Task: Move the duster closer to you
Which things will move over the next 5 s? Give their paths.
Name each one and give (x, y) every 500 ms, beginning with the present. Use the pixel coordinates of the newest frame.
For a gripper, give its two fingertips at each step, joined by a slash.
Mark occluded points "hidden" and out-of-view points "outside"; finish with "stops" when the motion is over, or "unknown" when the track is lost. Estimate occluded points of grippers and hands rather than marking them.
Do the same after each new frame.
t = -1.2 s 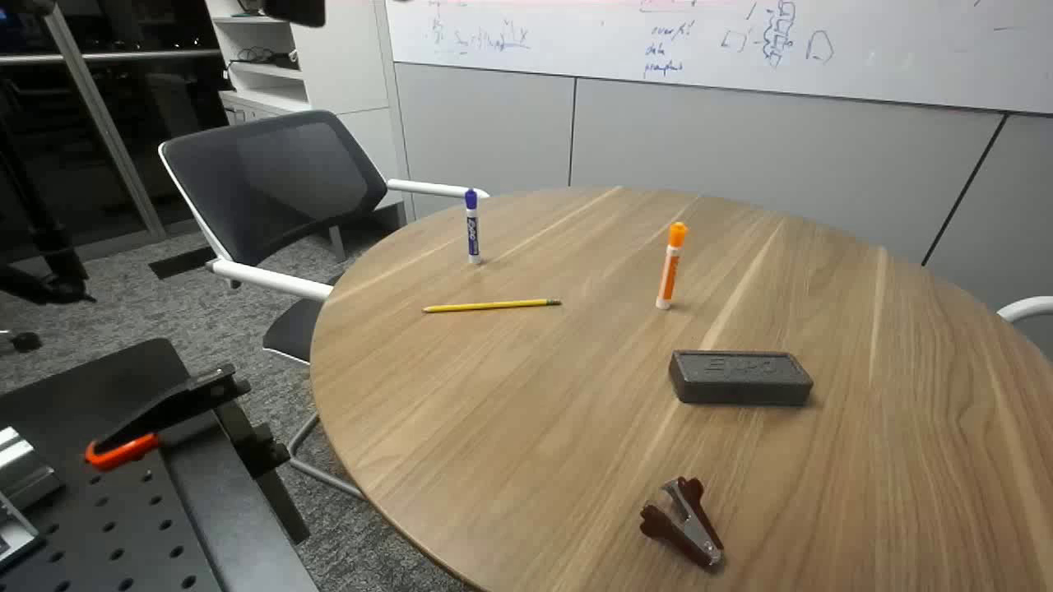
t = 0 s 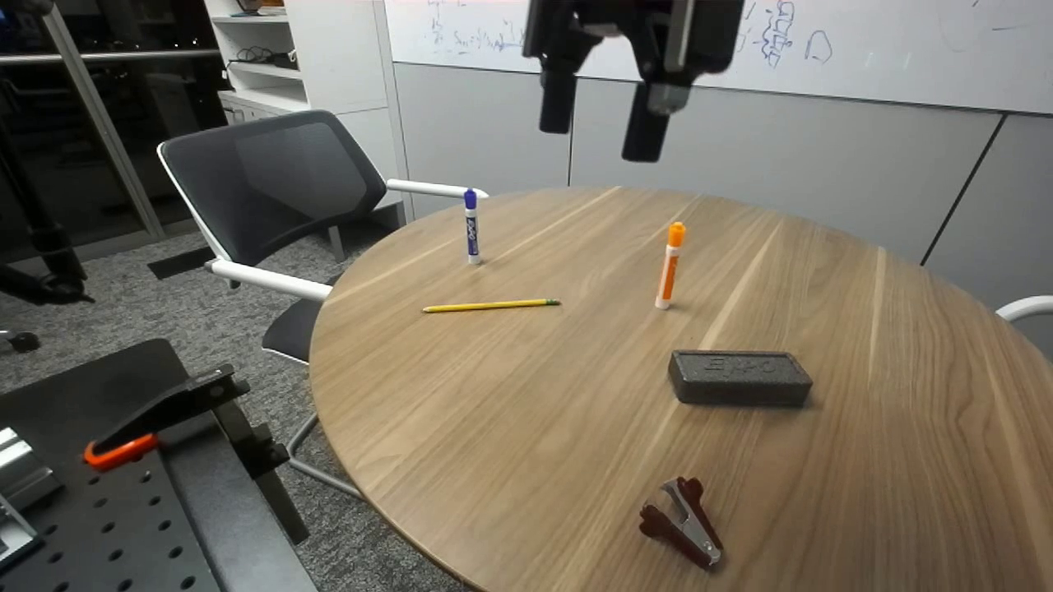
dark grey whiteboard duster: (740, 377) (740, 377) (740, 377) (740, 377) (740, 377) (742, 376) (757, 369) (821, 333) (755, 318) (641, 351) (563, 386)
gripper: (640, 166)/(560, 141) (776, 288)/(704, 238) (777, 326)/(725, 277) (740, 375)/(700, 329) (739, 397)/(700, 352) (730, 410)/(698, 370) (738, 394)/(714, 368) (835, 362)/(783, 339) (766, 340)/(713, 319) (654, 383)/(606, 362) (539, 451)/(493, 427)

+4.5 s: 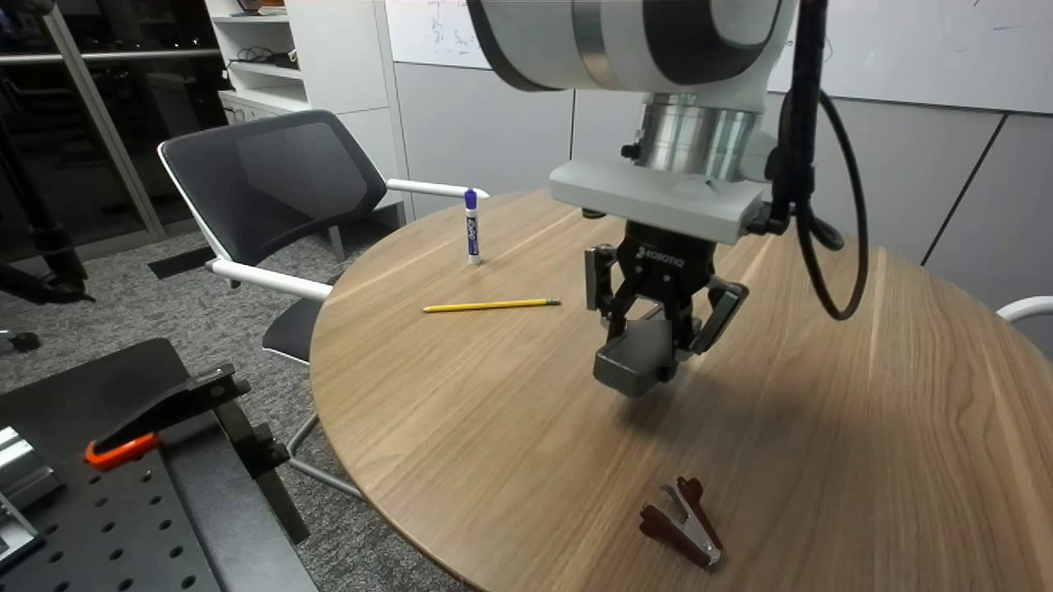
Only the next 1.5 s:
dark grey whiteboard duster: (647, 349) (568, 384) (489, 419) (416, 452)
gripper: (661, 379)/(612, 357) (548, 447)/(501, 423) (392, 509)/(337, 468) (294, 481)/(239, 420)

